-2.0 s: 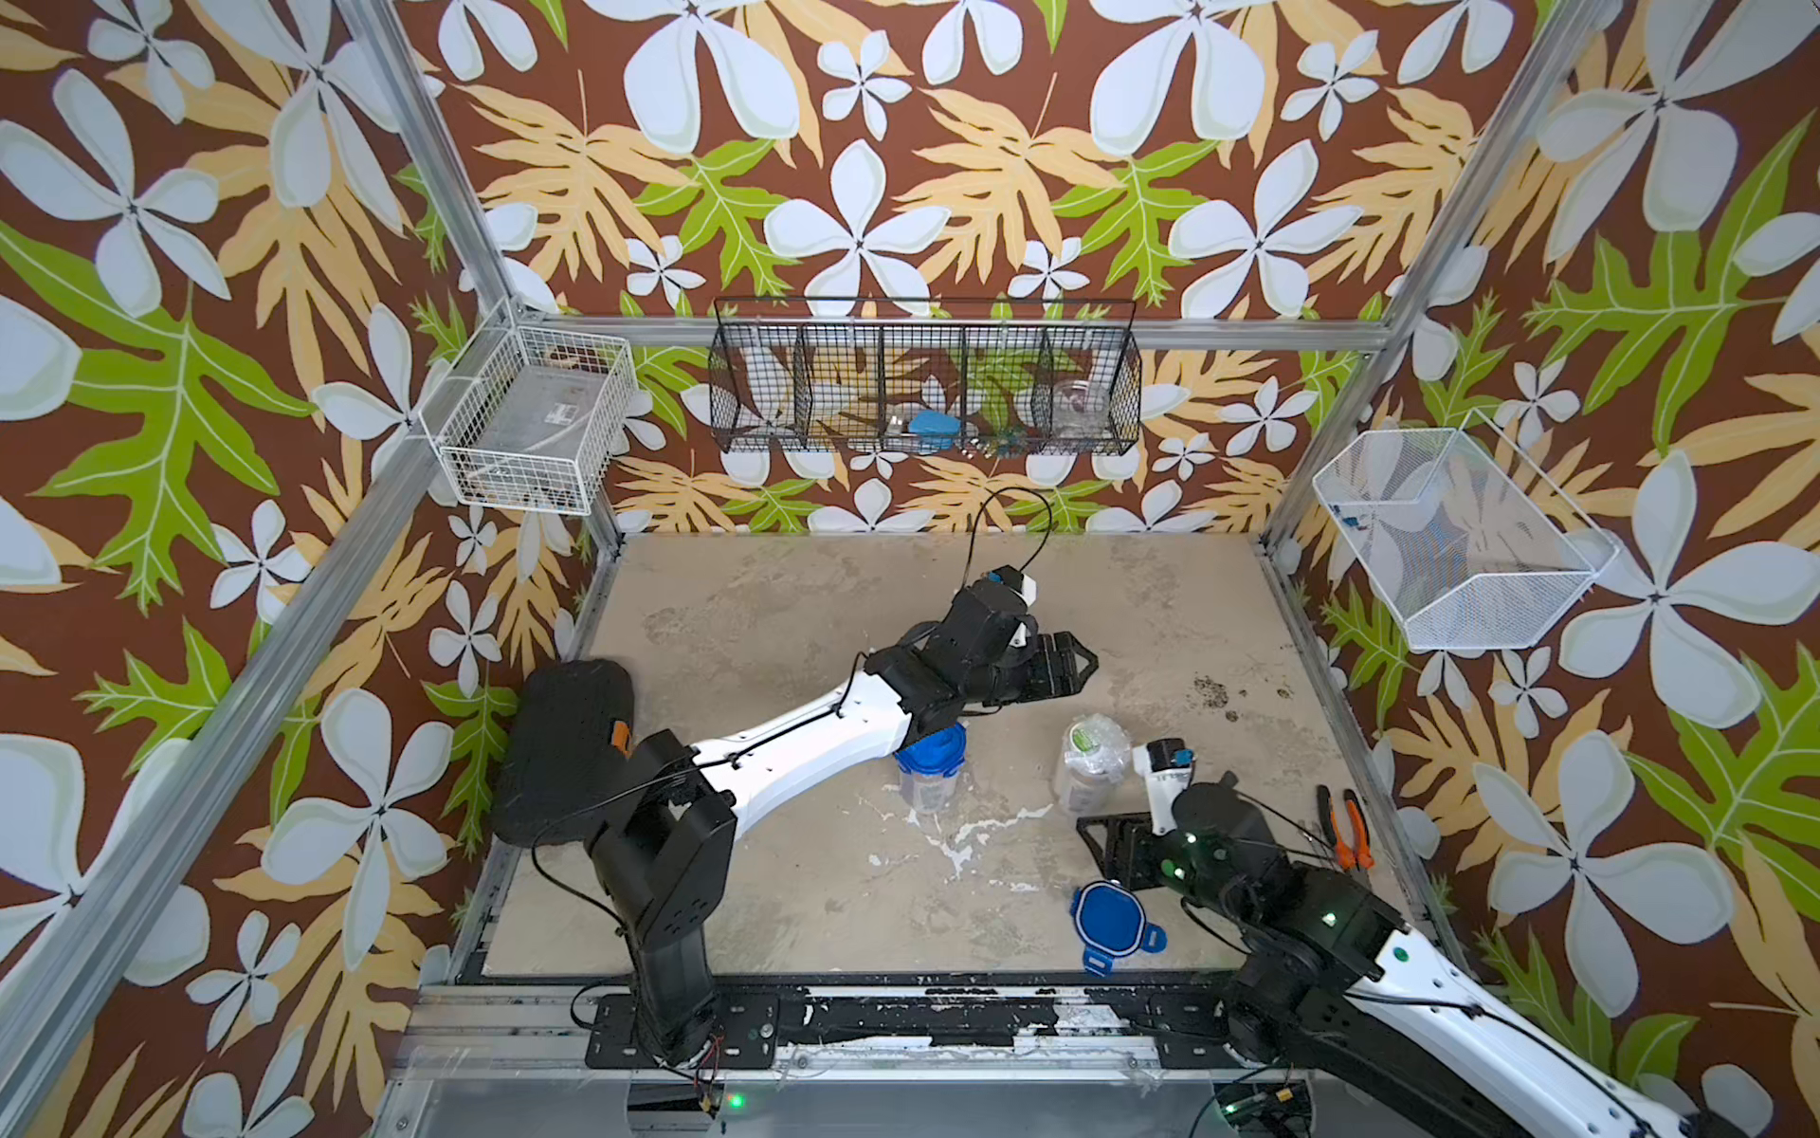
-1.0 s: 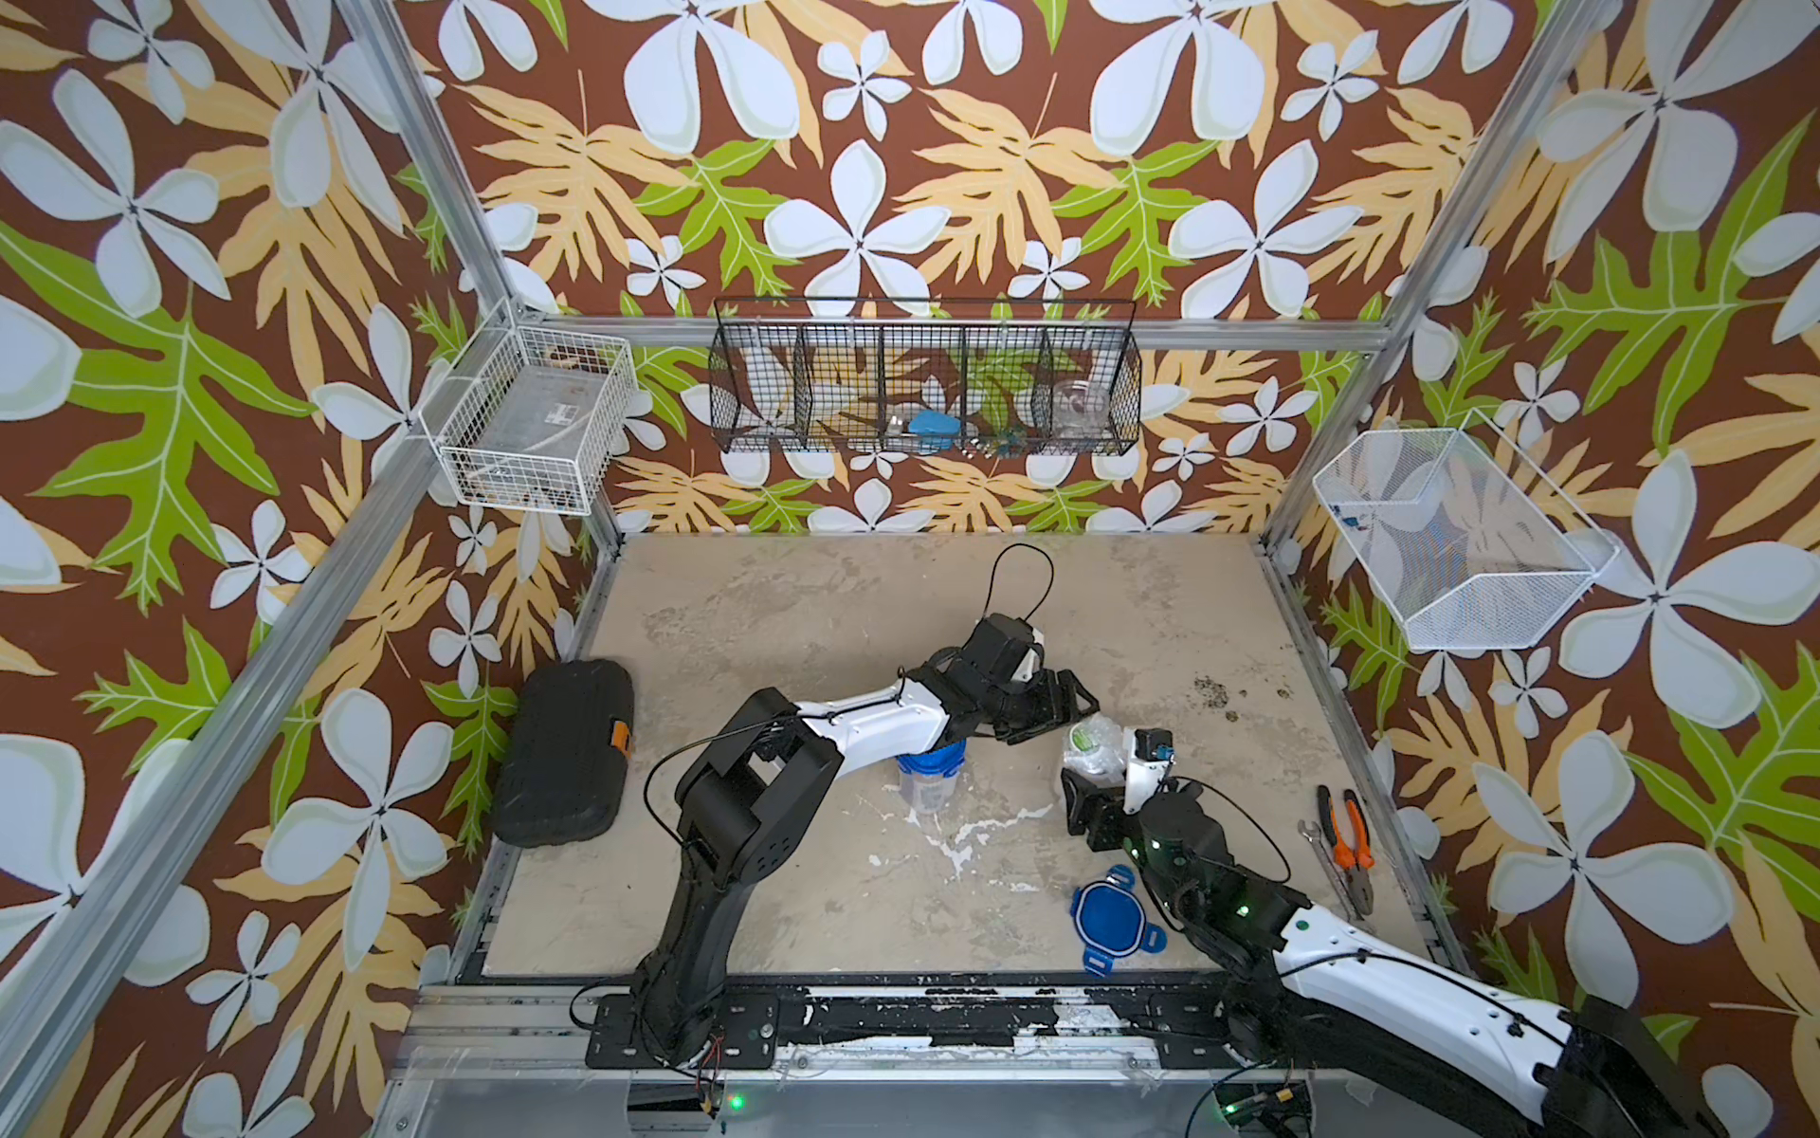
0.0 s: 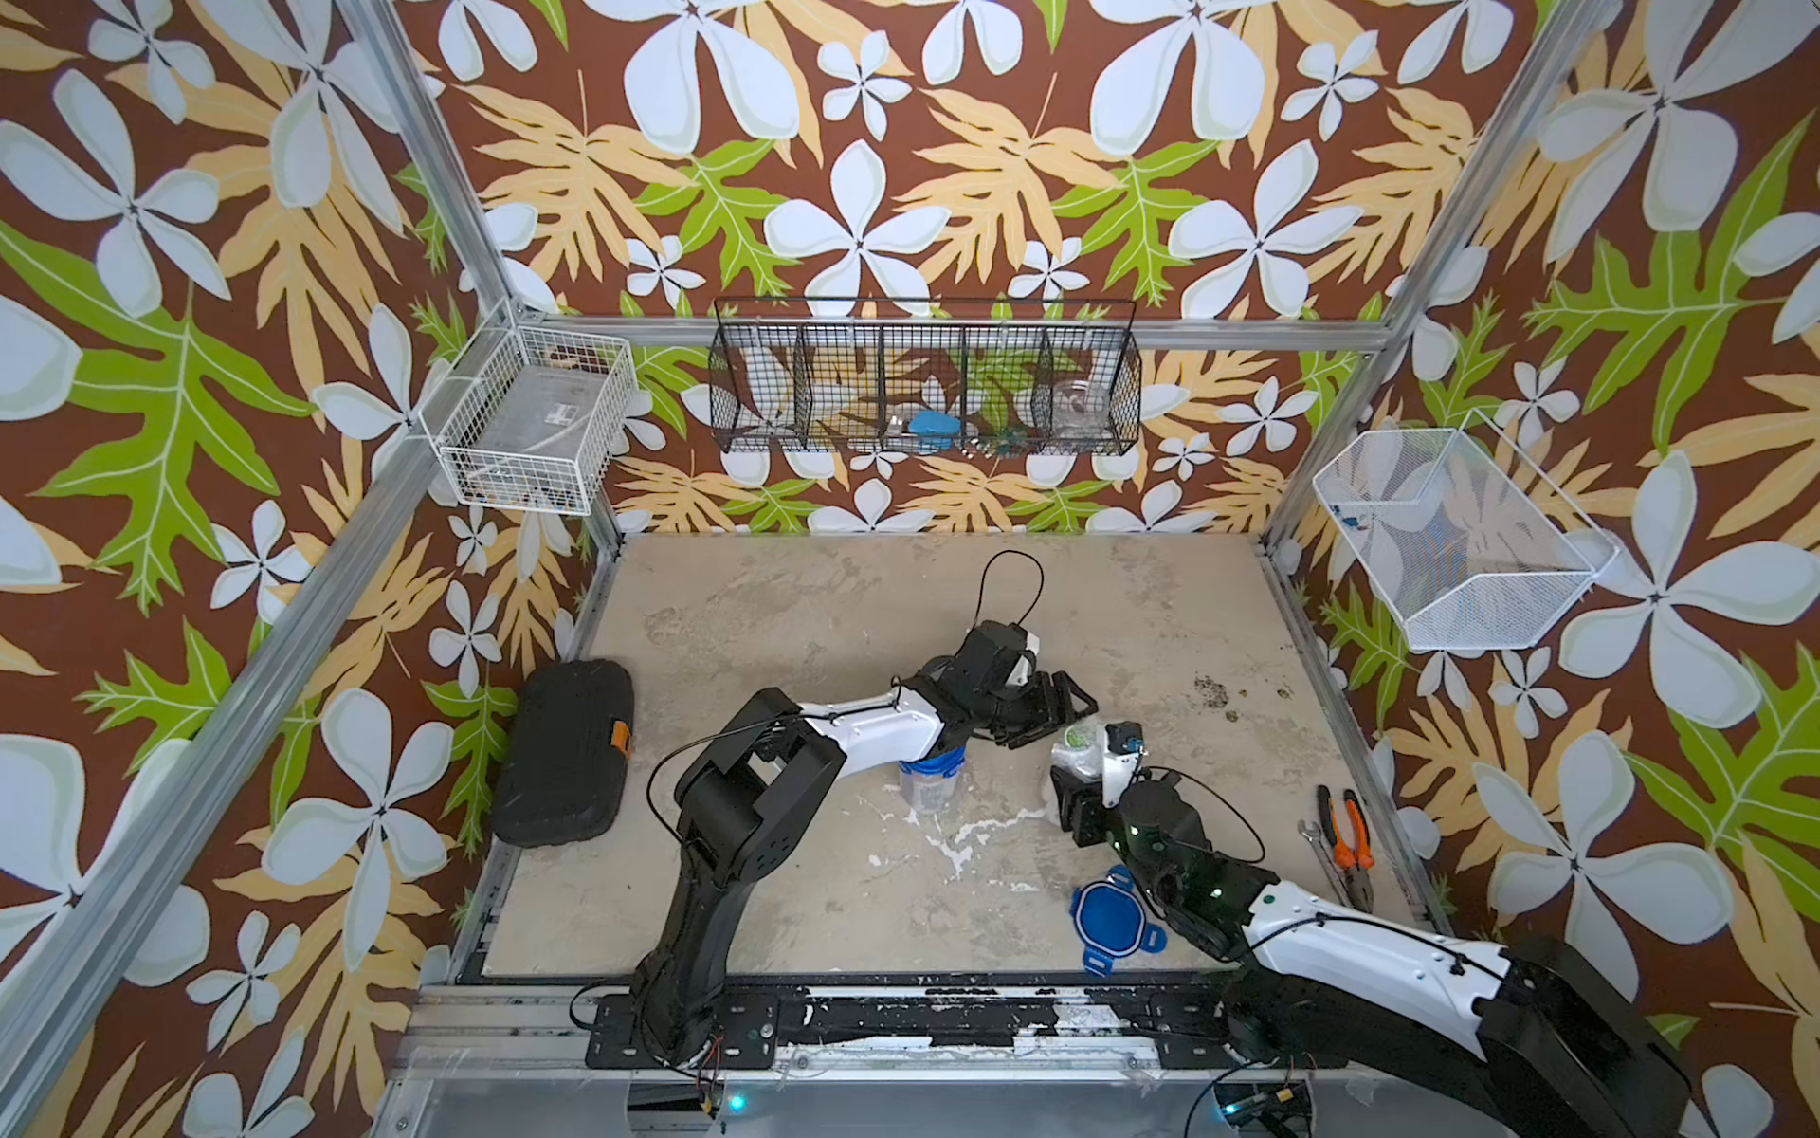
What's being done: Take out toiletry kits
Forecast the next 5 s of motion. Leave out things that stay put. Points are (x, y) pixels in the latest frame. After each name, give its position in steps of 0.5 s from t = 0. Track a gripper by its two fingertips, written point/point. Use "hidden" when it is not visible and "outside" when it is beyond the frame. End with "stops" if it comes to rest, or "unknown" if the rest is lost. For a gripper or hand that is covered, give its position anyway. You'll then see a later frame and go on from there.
clear open container: (1081, 765) (1066, 785) (1078, 792) (1067, 796) (1065, 794) (1061, 797) (1067, 801) (1083, 811) (1092, 811) (1115, 822) (1096, 821)
green toothbrush: (1075, 745) hidden hidden hidden hidden (1046, 791) (1049, 794) hidden hidden hidden hidden
blue comb: hidden hidden hidden (1069, 805) (1066, 791) (1064, 794) (1069, 798) (1083, 805) (1106, 822) (1126, 836) (1101, 828)
robot's left gripper: (1059, 728)/(1098, 711) (1058, 724)/(1101, 711) (1054, 728)/(1099, 720) (1048, 698)/(1096, 690) (1026, 672)/(1076, 665) (977, 693)/(1029, 691) (918, 736)/(970, 739) (903, 740)/(955, 742) (897, 740)/(948, 743) (897, 738)/(947, 739) (904, 722)/(953, 723)
robot's right gripper: (1054, 769)/(1098, 761) (1050, 776)/(1094, 775) (1058, 775)/(1095, 789) (1056, 763)/(1118, 771) (1036, 813)/(1101, 809) (1046, 837)/(1100, 832) (1054, 842)/(1101, 838) (1070, 838)/(1119, 844) (1077, 838)/(1126, 847) (1095, 862)/(1146, 870) (1084, 855)/(1136, 857)

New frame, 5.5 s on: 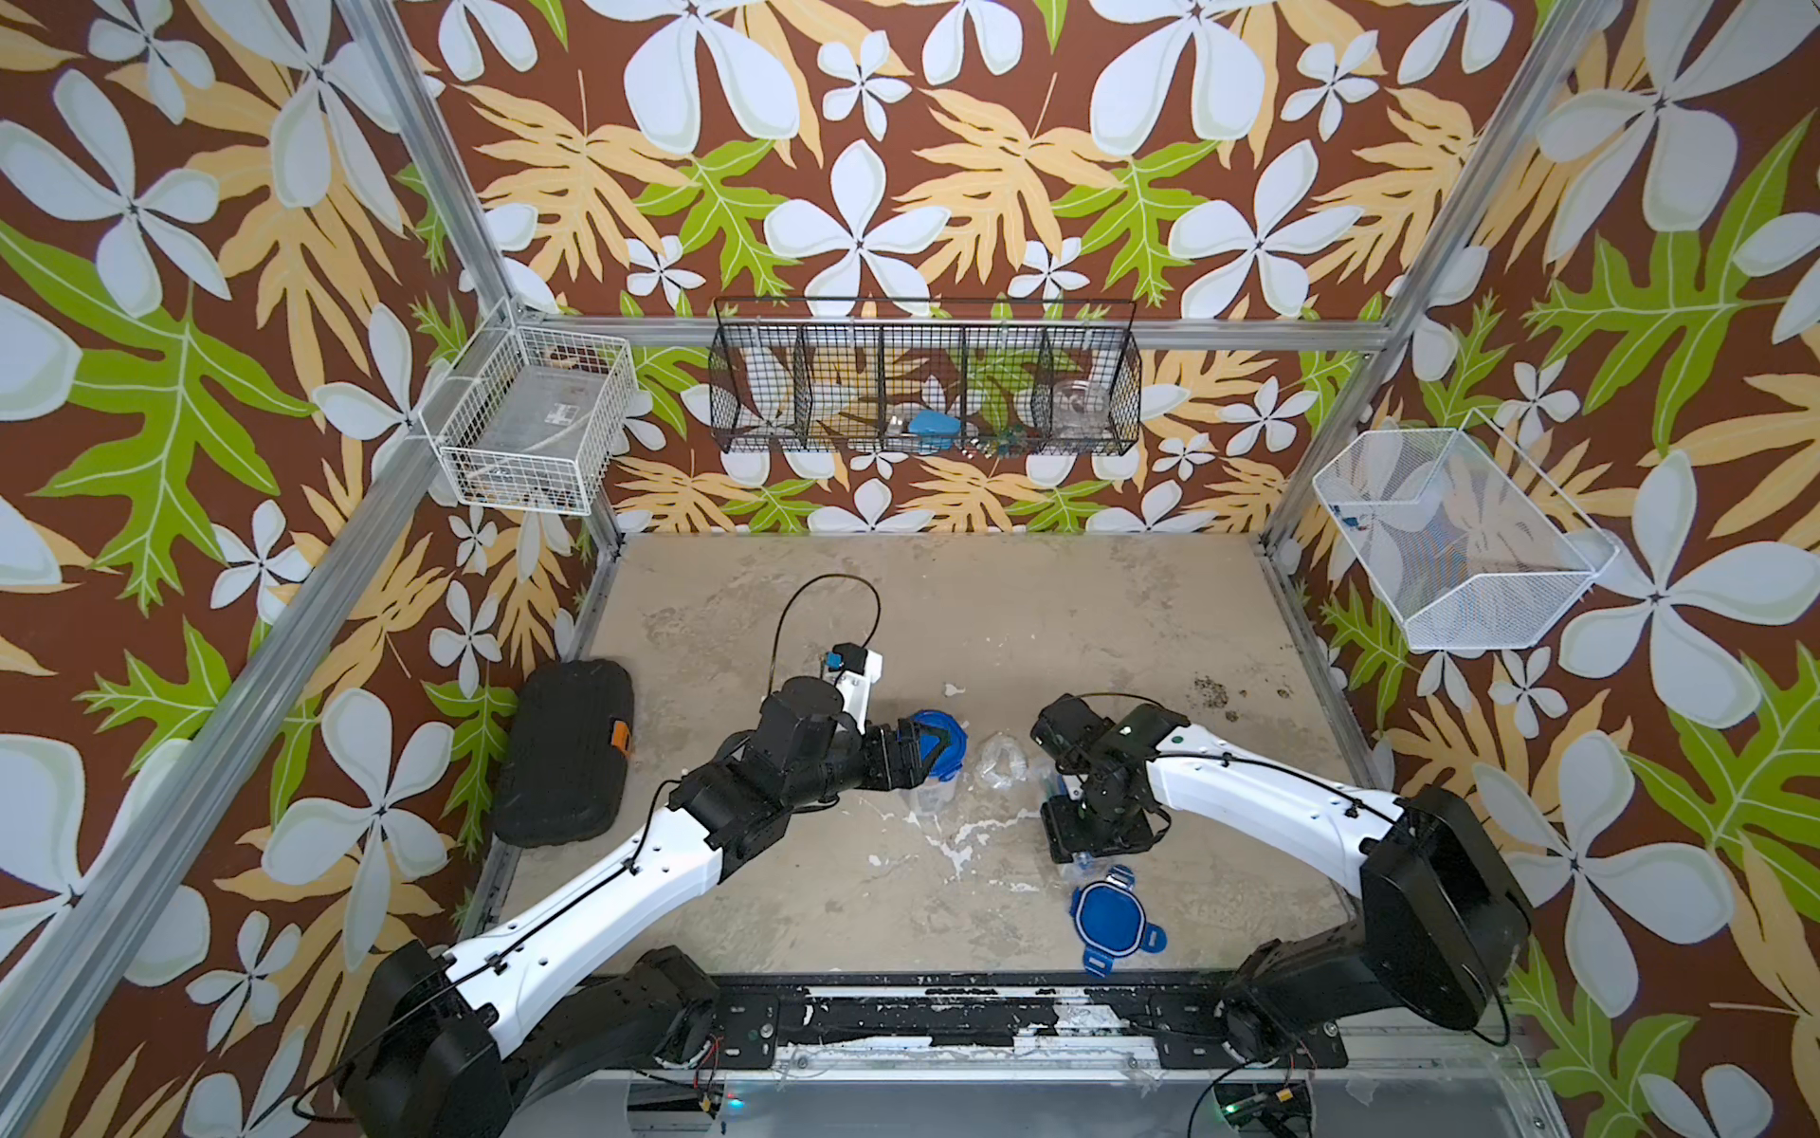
clear open container: (1078, 819) (1060, 820) (1056, 821) (1068, 820) (1099, 838) (1108, 844) (1116, 849) (1097, 846) (1072, 839) (1069, 815) (1056, 798)
green toothbrush: hidden (1040, 814) (1037, 813) (1051, 811) (1081, 822) hidden hidden hidden hidden (1035, 797) (1037, 797)
blue comb: (1075, 819) (1057, 814) (1054, 813) (1068, 811) (1097, 825) (1109, 838) (1121, 851) hidden hidden (1052, 797) (1054, 797)
robot's left gripper: (897, 736)/(946, 736) (888, 759)/(938, 758) stops
robot's right gripper: (1057, 858)/(1106, 851) (1039, 863)/(1101, 851) (1033, 862)/(1078, 853) (1047, 864)/(1096, 859) (1072, 884)/(1124, 886) (1070, 862)/(1121, 864) (1096, 879)/(1149, 873) (1088, 892)/(1133, 863) (1071, 875)/(1115, 847) (1032, 840)/(1104, 817) (1032, 841)/(1093, 833)

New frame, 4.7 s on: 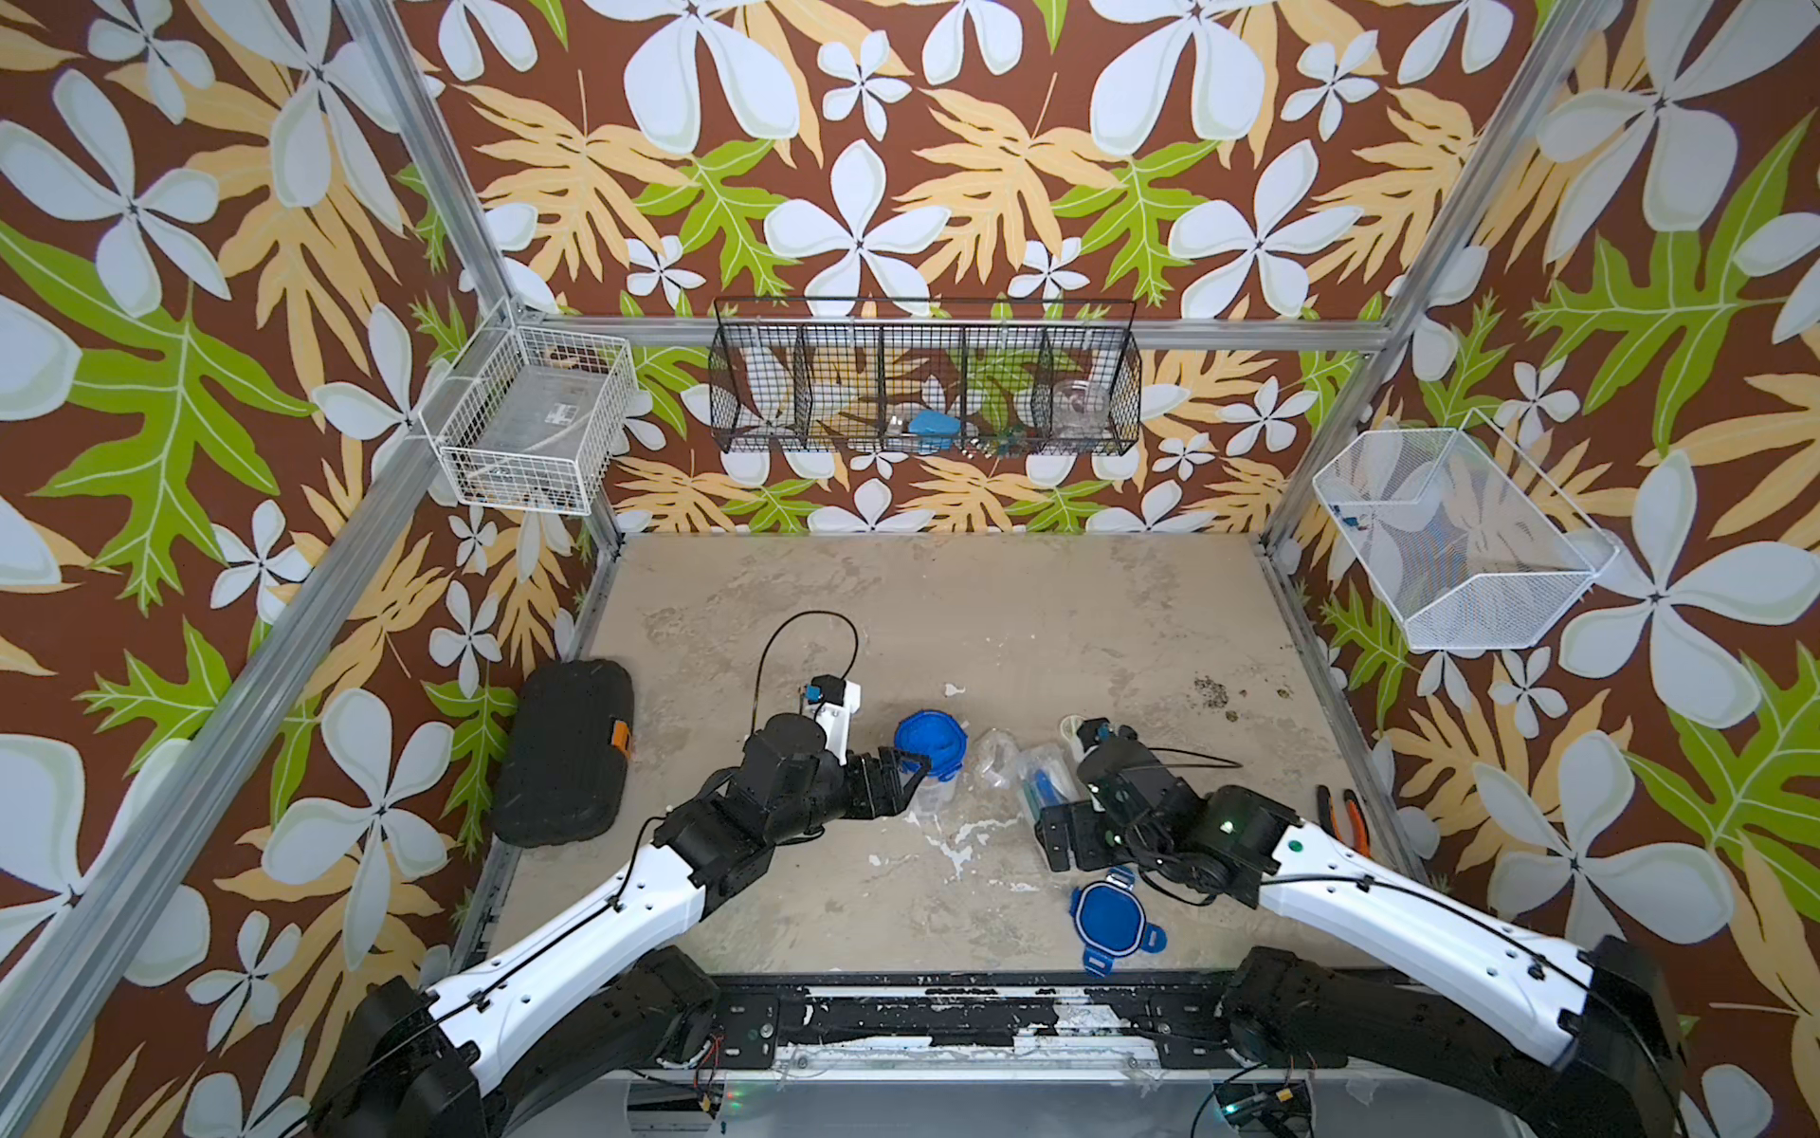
clear open container: (1055, 797) (1057, 798) (1059, 794) (1069, 780) (1095, 811) (1123, 834) (1135, 836) (1137, 818) (1139, 800) (1138, 784) (1133, 786)
blue comb: (1052, 797) (1055, 797) (1061, 791) (1072, 768) (1112, 817) (1138, 842) (1146, 848) hidden hidden hidden hidden
robot's right gripper: (1039, 831)/(1108, 818) (1029, 856)/(1087, 847) (1044, 849)/(1081, 842) (1059, 830)/(1105, 831) (1086, 848)/(1134, 857) (1105, 876)/(1156, 887) (1120, 883)/(1171, 892) (1138, 853)/(1191, 854) (1088, 801)/(1163, 799) (1115, 806)/(1179, 820) (1097, 826)/(1158, 834)

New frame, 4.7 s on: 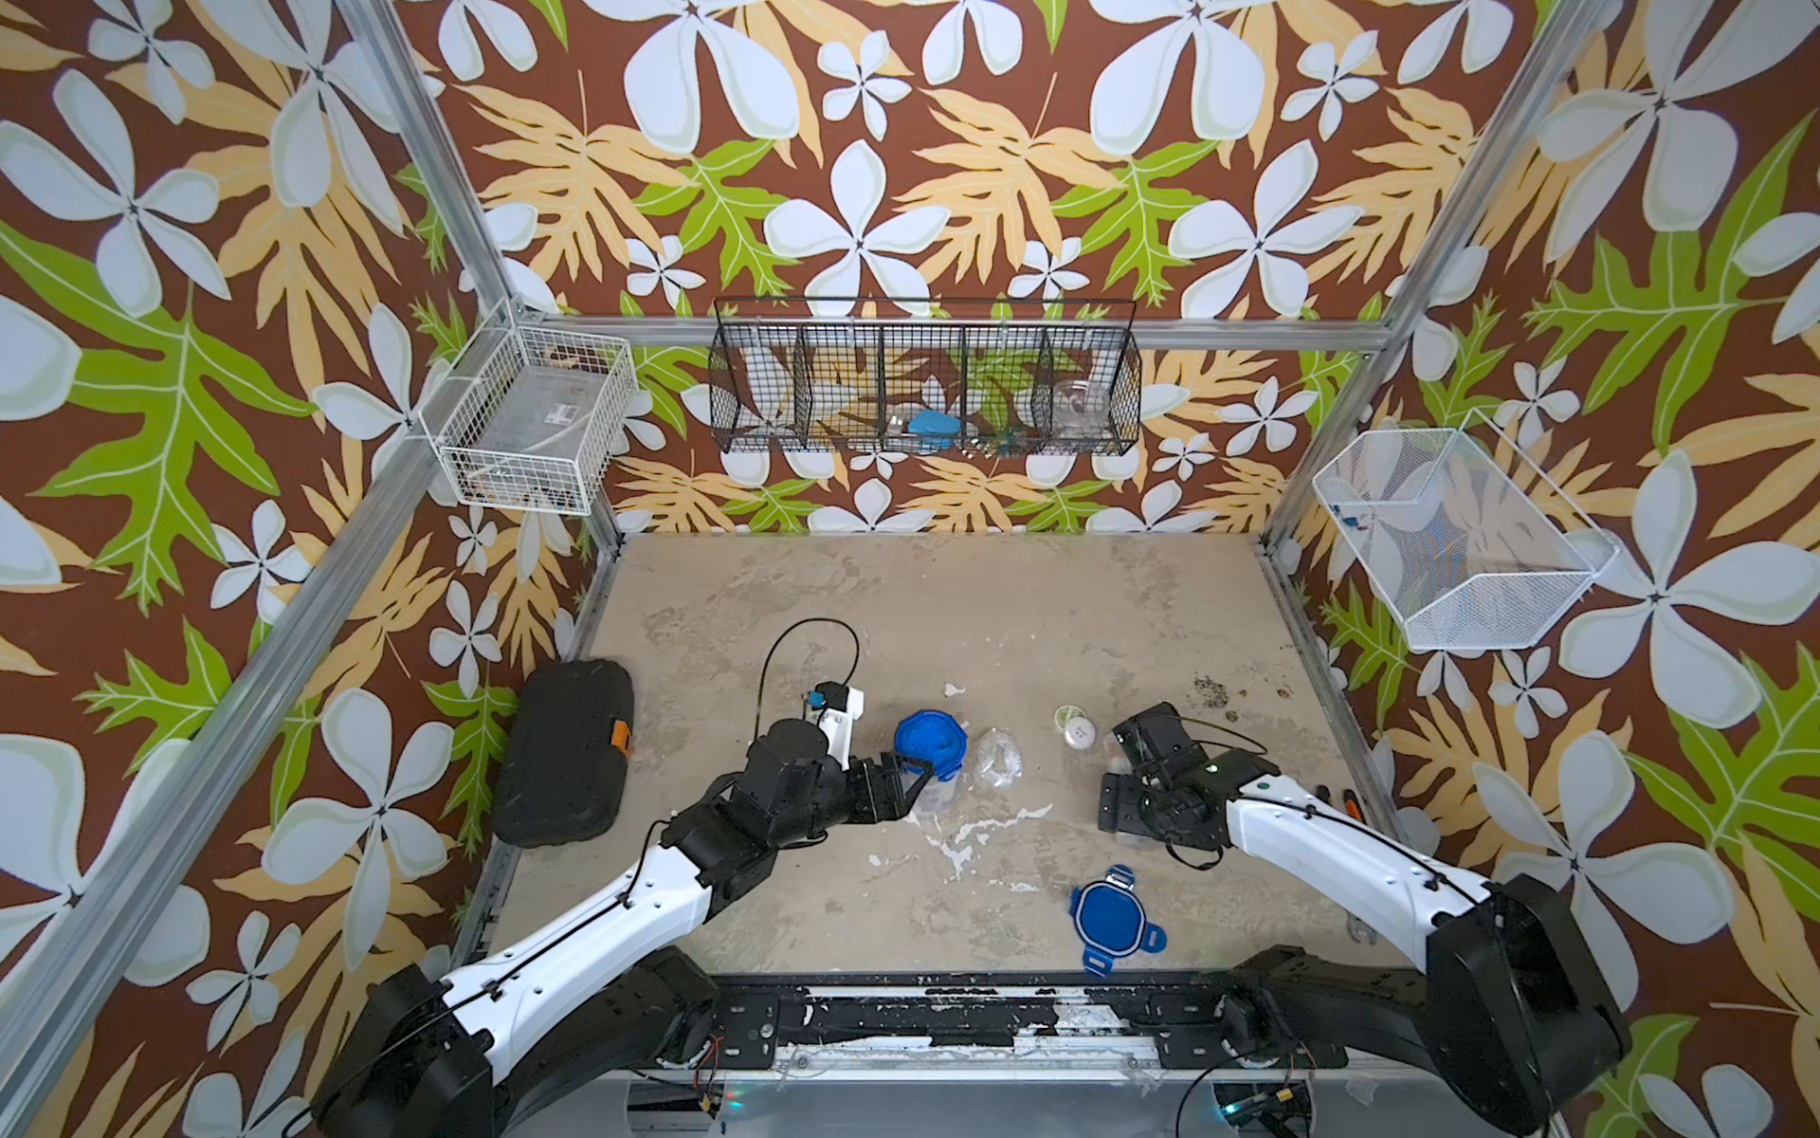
clear open container: (1135, 782) (1132, 788) (1120, 757) (1106, 823) (1115, 834) (1124, 883) (1130, 882) (1126, 848) (1042, 736) (963, 652) (1002, 678)
green toothbrush: hidden hidden hidden hidden hidden (1061, 780) (1004, 760) (1004, 760) (1004, 760) (1004, 760) (1031, 764)
robot's right gripper: (1109, 811)/(1176, 823) (1099, 826)/(1148, 833) (1097, 804)/(1145, 812) (1083, 873)/(1130, 886) (1096, 850)/(1144, 858) (1097, 861)/(1157, 864) (1093, 879)/(1155, 875) (1114, 873)/(1166, 872) (1006, 768)/(1049, 772) (937, 679)/(973, 686) (964, 723)/(1002, 728)

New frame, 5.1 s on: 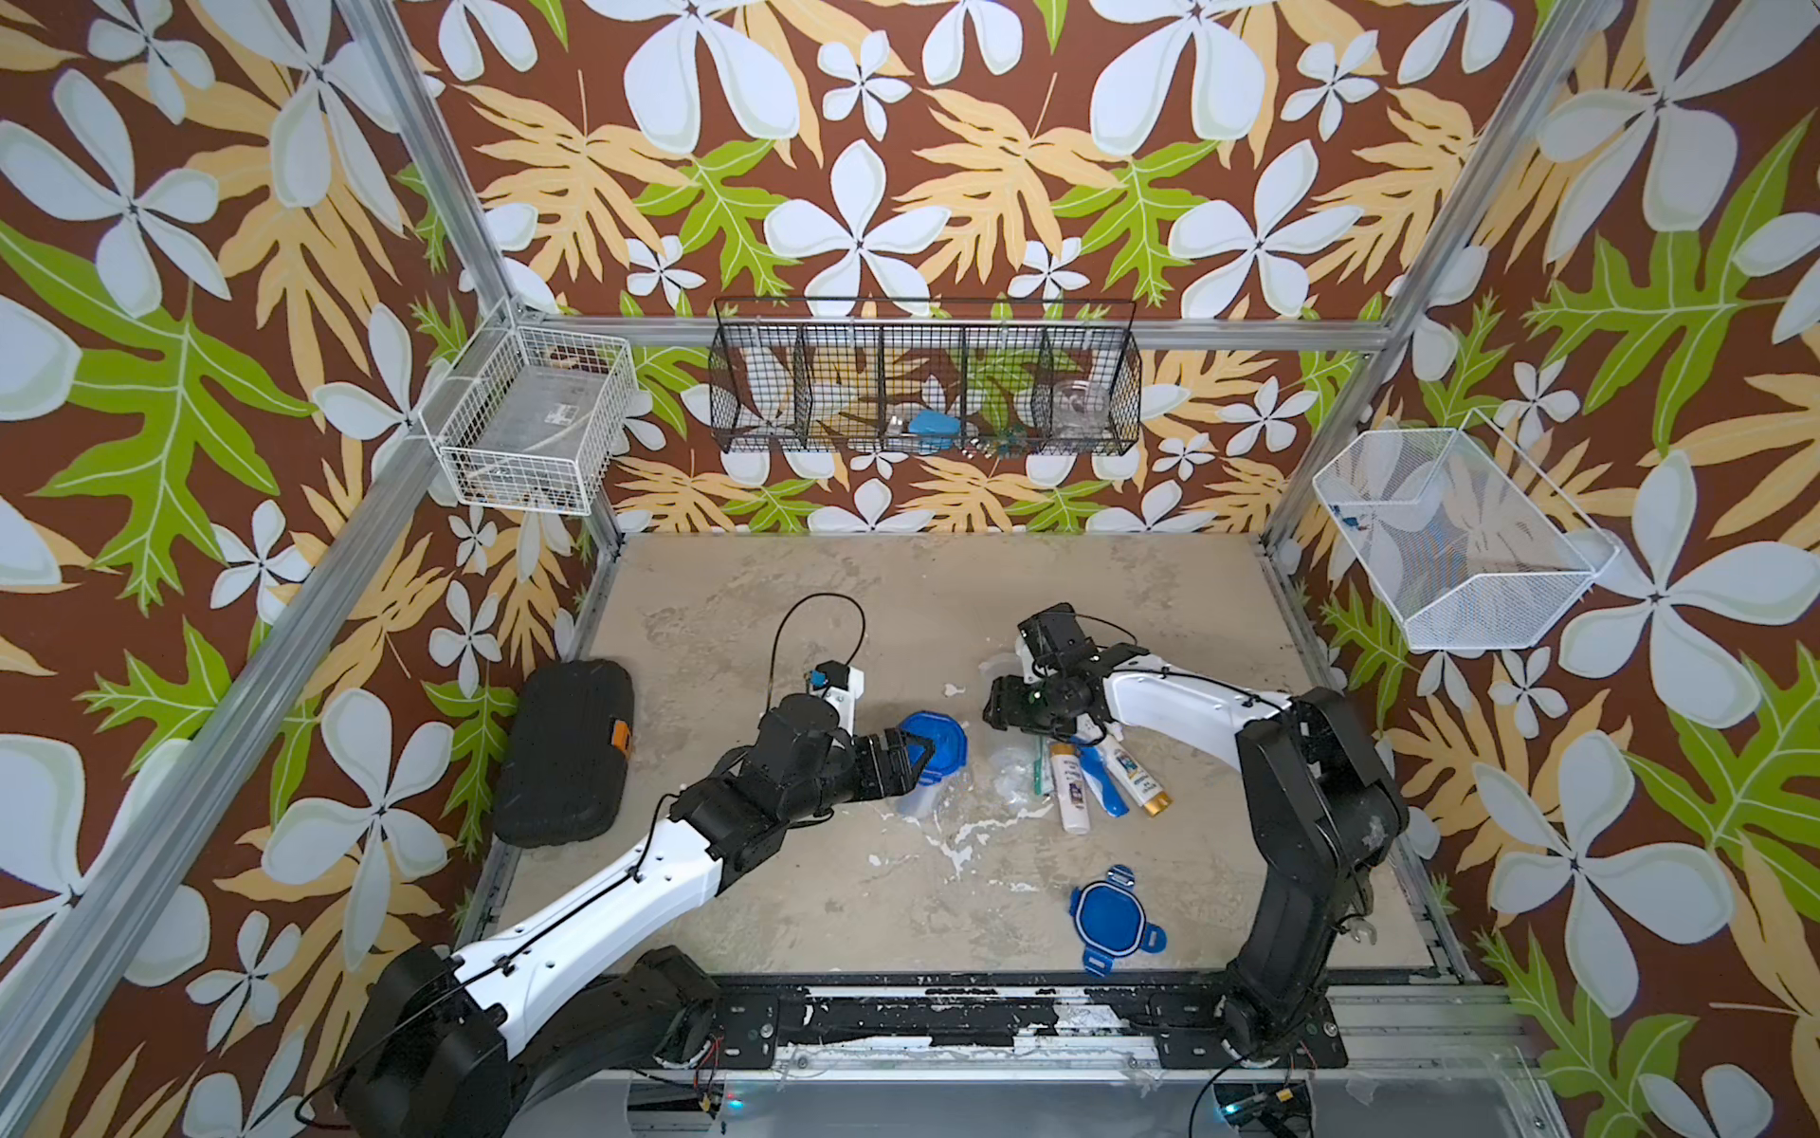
clear open container: (1015, 683) (1044, 680) (1046, 649) (1023, 659) (977, 674) (952, 674) (927, 674) (973, 664) (1018, 654) stops
robot's right gripper: (987, 717)/(1026, 723) (1021, 708)/(1069, 710) (1015, 646)/(1079, 652) (952, 702)/(972, 713) (936, 706)/(949, 726) (954, 622)/(984, 644) (924, 686)/(979, 681) (974, 696)/(1013, 691) (996, 680)/(1058, 672) (977, 656)/(1019, 666) (924, 695)/(942, 717)

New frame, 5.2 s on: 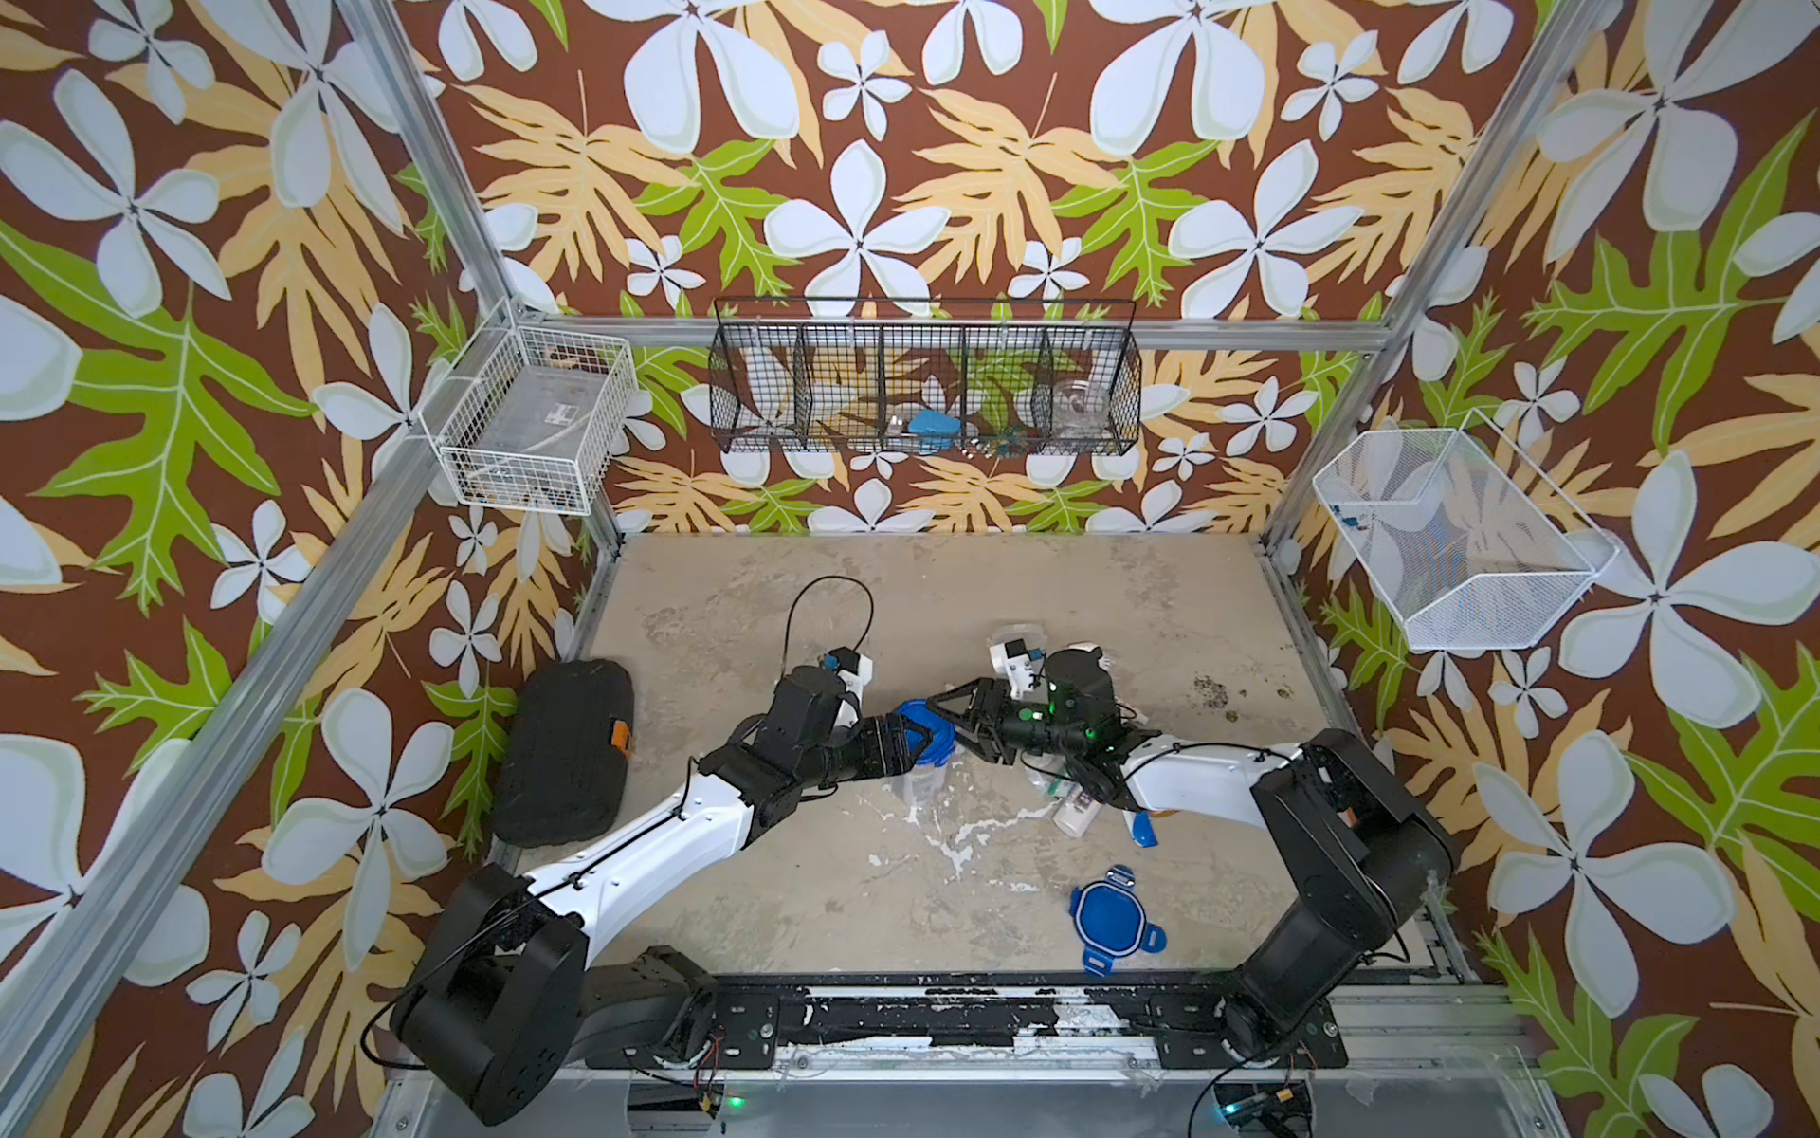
bright blue lid: (921, 731) (932, 722) (951, 710) (967, 700) (969, 701) (961, 709) (935, 733) (910, 757) (916, 753) stops
robot's left gripper: (885, 744)/(927, 737) (890, 739)/(926, 735) (879, 776)/(913, 775) (871, 765)/(914, 763) (868, 769)/(912, 765) (865, 776)/(910, 771) (866, 728)/(917, 725) (849, 735)/(904, 735) (861, 741)/(913, 738) (866, 727)/(920, 723) (874, 757)/(924, 751)
robot's right gripper: (926, 704)/(937, 724) (934, 693)/(939, 706) (937, 681)/(942, 691) (954, 674)/(956, 680) (963, 663)/(983, 666) (959, 683)/(962, 683) (927, 682)/(928, 682) (919, 710)/(919, 711) (929, 657)/(940, 676) (986, 722)/(1013, 734) (952, 716)/(962, 741)

